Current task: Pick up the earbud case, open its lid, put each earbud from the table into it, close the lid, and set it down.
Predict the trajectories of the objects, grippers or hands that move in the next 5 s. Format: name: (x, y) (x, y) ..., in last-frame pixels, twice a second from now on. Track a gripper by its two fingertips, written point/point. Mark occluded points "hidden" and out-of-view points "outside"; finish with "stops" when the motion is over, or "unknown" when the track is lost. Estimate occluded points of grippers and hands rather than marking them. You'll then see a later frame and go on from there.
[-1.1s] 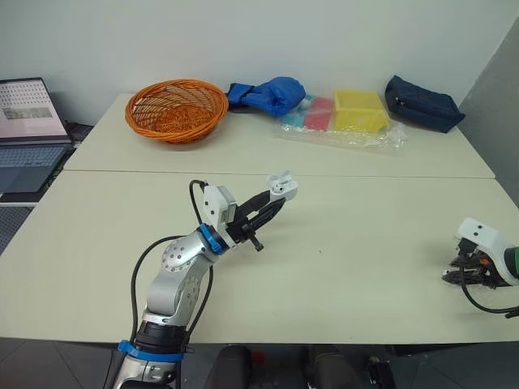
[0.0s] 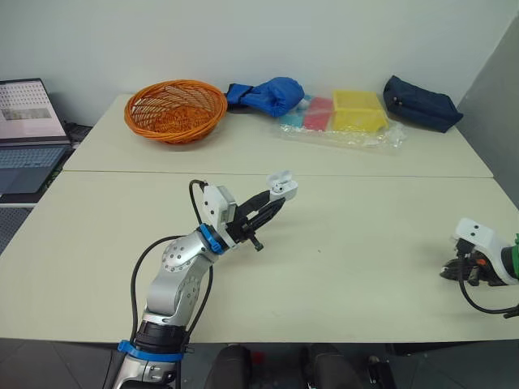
white earbud case: (282, 186) (291, 169) (297, 159) (297, 160) (297, 162) (300, 164) (305, 165) (309, 174) (308, 191) (297, 212) (288, 229)
white earbud: (444, 270) (354, 182) (302, 132) (304, 139) (307, 146) (309, 153) (312, 161) hidden hidden hidden hidden
white earbud: (277, 188) (286, 170) (292, 159) (292, 161) (292, 163) (295, 164) (299, 166) hidden hidden hidden hidden
left gripper: (278, 190)/(285, 199) (287, 173)/(295, 180) (293, 163)/(300, 170) (293, 164)/(300, 172) (293, 166)/(301, 173) (296, 168)/(304, 175) (300, 170)/(307, 178) (303, 176)/(310, 185) (302, 189)/(307, 198) (293, 208)/(297, 216) (278, 220)/(283, 228)
right gripper: (440, 274)/(444, 267) (348, 185)/(355, 180) (295, 134)/(303, 130) (297, 141)/(305, 136) (300, 148)/(307, 143) (311, 150)/(317, 146) (325, 152)/(329, 149) (314, 156)/(318, 154) (301, 176)/(308, 167) (311, 215)/(322, 191) (320, 245)/(335, 209)

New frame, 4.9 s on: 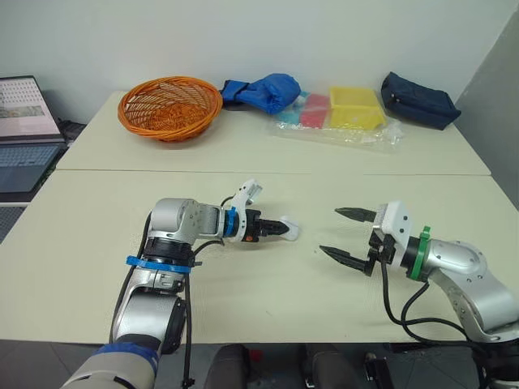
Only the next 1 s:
left gripper: (286, 223)/(289, 229) (244, 208)/(255, 224) (201, 193)/(221, 219)
right gripper: (319, 246)/(334, 210) (323, 239)/(339, 203) (328, 232)/(343, 197)

